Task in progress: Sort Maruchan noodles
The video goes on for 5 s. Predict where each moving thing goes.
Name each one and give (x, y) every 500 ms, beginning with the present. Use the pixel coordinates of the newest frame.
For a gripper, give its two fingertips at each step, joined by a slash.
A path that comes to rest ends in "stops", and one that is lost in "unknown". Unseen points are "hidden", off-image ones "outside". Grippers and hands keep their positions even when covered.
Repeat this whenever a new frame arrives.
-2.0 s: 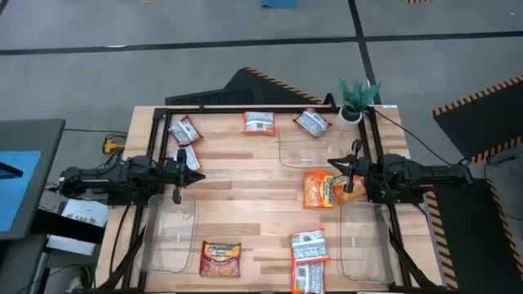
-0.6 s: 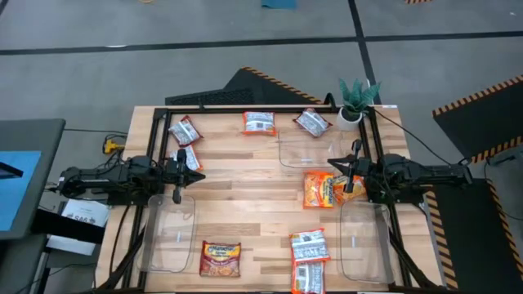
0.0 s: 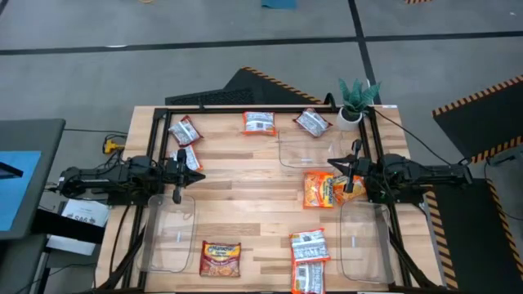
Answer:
orange noodle packet: (319, 189) (319, 189) (319, 189) (319, 189) (319, 189) (319, 189) (319, 189) (319, 189) (319, 189) (317, 191) (308, 201)
robot's right gripper: (328, 161)/(328, 159) (328, 161)/(328, 159) (328, 161)/(328, 159) (328, 161)/(328, 159) (329, 162)/(329, 160) (338, 152)/(338, 148) (315, 188)/(314, 176) (314, 212)/(314, 199) (310, 211)/(309, 198) (310, 203)/(310, 194) (305, 205)/(305, 205)

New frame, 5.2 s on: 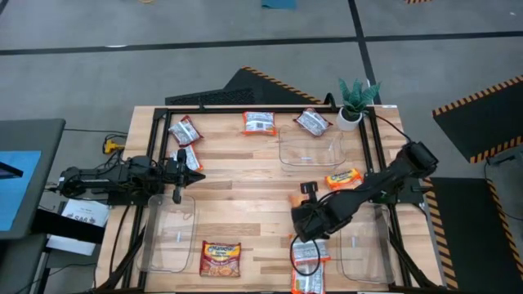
orange noodle packet: (305, 205) (306, 164) (311, 160) (315, 156) stops
robot's left gripper: (205, 177)/(205, 177) (205, 177)/(205, 177) (205, 177)/(205, 177) (205, 177)/(205, 177) (205, 177)/(205, 177) (205, 177)/(205, 177) (198, 163)/(198, 163) (203, 140)/(209, 146) (190, 135)/(200, 139) (188, 136)/(198, 140) (194, 139)/(194, 139)
robot's right gripper: (300, 205)/(300, 205) (309, 162)/(309, 162) (321, 144)/(321, 144) (321, 148)/(321, 144) (319, 151)/(323, 139) (309, 171)/(313, 157) (295, 186)/(296, 172) (291, 177)/(293, 163) (290, 179)/(292, 165) stops

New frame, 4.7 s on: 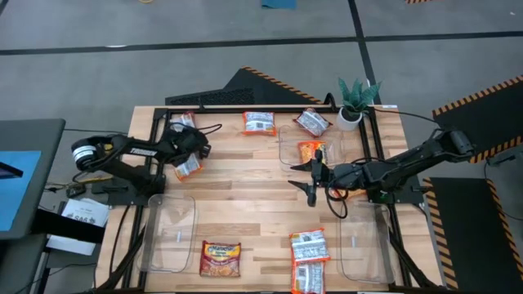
dark red noodle packet: (184, 127) (189, 127) (195, 134) hidden hidden (189, 128) (189, 123) (212, 137) (219, 167) (219, 175) (219, 175)
robot's left gripper: (188, 136)/(197, 140) (199, 139)/(199, 139) (209, 144)/(209, 144) (208, 139)/(213, 147) (203, 134)/(208, 144) (195, 133)/(202, 141) (196, 136)/(196, 136) (208, 133)/(208, 133) (211, 151)/(211, 151) (220, 163)/(222, 170) (219, 162)/(225, 171)

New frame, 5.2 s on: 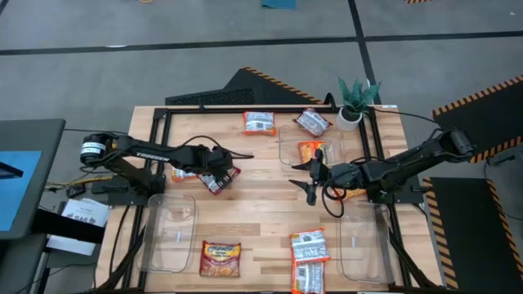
dark red noodle packet: (219, 176) (227, 175) (227, 175) (226, 175) (226, 176) (226, 176) (230, 170) (230, 161) (217, 177) (194, 213) (182, 222)
robot's left gripper: (217, 164)/(224, 171) (220, 169)/(223, 174) (229, 166)/(229, 166) (220, 167)/(220, 168) (229, 165)/(228, 179) (227, 165)/(226, 180) (227, 165)/(227, 173) (230, 161)/(230, 161) (216, 169)/(216, 169) (181, 220)/(181, 220) (173, 221)/(174, 224)

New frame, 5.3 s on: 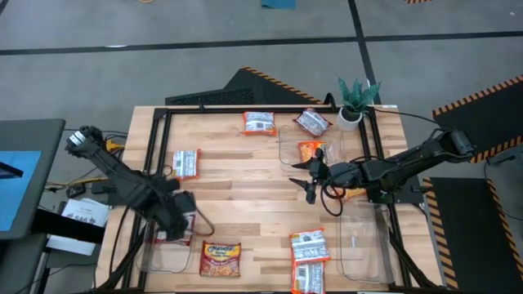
orange noodle packet: (186, 165) (186, 165) (185, 165) (197, 162) (228, 163) (247, 181) (248, 191) (248, 191) (251, 185) (257, 174) (264, 163)
robot's left gripper: (186, 207)/(187, 216) (207, 162)/(210, 171) (190, 155)/(196, 161) (191, 161)/(198, 165) (227, 161)/(232, 165) (254, 183)/(256, 189) (246, 164)/(246, 173) (229, 162)/(230, 172) (228, 162)/(229, 172) (227, 159)/(227, 169) (225, 159)/(226, 169)
robot's right gripper: (288, 178)/(291, 165) (288, 178)/(291, 165) (288, 176)/(292, 163) (289, 176)/(292, 163) (289, 176)/(292, 163) (288, 176)/(292, 163) (277, 191)/(278, 178) (258, 200)/(256, 187) (258, 200)/(254, 188) (259, 191)/(259, 190) (266, 176)/(266, 176)

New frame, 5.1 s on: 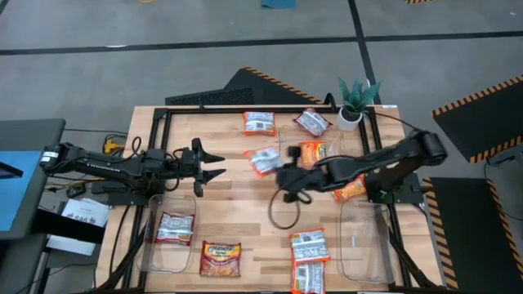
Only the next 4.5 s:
orange noodle packet: (265, 161) (295, 150) (298, 155) (298, 155) (301, 152) (295, 147) stops
robot's right gripper: (274, 168)/(274, 168) (306, 155)/(306, 155) (300, 157)/(304, 149) (299, 164)/(301, 159) (300, 165)/(300, 165) (294, 138)/(294, 138) (308, 114)/(312, 111) (305, 120)/(316, 118) (308, 120)/(318, 117) (306, 116)/(317, 115)

